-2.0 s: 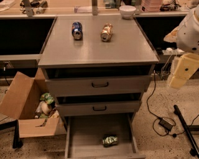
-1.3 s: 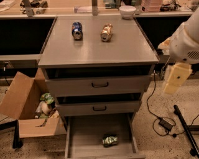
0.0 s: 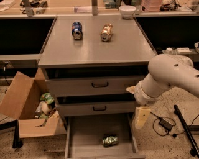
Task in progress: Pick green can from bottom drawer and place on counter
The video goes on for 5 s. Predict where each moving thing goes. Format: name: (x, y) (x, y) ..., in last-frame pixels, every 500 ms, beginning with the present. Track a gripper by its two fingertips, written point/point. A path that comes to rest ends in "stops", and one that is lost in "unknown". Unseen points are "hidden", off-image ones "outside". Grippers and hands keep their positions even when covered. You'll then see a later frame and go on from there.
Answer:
robot gripper: (126, 89)/(138, 128) (123, 99)/(134, 135) (117, 111)/(129, 145) (114, 119)/(126, 151) (113, 125)/(124, 156) (113, 125)/(123, 155) (115, 126)/(123, 153) (114, 126)/(122, 151) (113, 125)/(120, 149) (112, 125)/(119, 148) (111, 127)/(117, 149)

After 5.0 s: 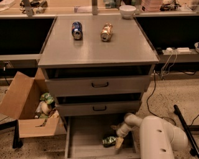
green can: (110, 141) (109, 140) (110, 139) (111, 138) (110, 138) (109, 139) (102, 139) (99, 140) (98, 140) (97, 135) (96, 127)
robot gripper: (111, 127)/(117, 149) (110, 132)/(113, 146) (110, 133)/(112, 144) (111, 131)/(114, 143) (110, 131)/(113, 143) (108, 132)/(112, 144) (101, 133)/(106, 144) (97, 133)/(104, 145) (96, 133)/(103, 145) (95, 128)/(102, 141) (93, 118)/(101, 132)

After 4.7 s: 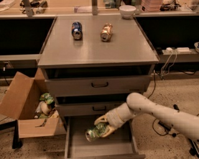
green can: (97, 132) (96, 124) (95, 119) (97, 110) (101, 95) (104, 86) (110, 72) (119, 53) (125, 46) (129, 45) (131, 45)
robot gripper: (95, 124)/(102, 137) (93, 115)/(101, 129) (92, 109)/(101, 124) (93, 100)/(103, 116) (97, 85)/(106, 102) (100, 76)/(109, 93) (108, 62)/(115, 80) (119, 44)/(123, 62) (127, 38)/(127, 56) (132, 38)/(131, 54) (133, 39)/(132, 53)

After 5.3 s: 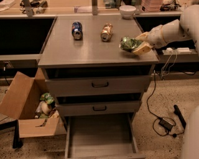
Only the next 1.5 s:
robot gripper: (135, 39)/(133, 53) (134, 38)/(132, 52) (134, 38)/(132, 54) (138, 27)/(135, 56)

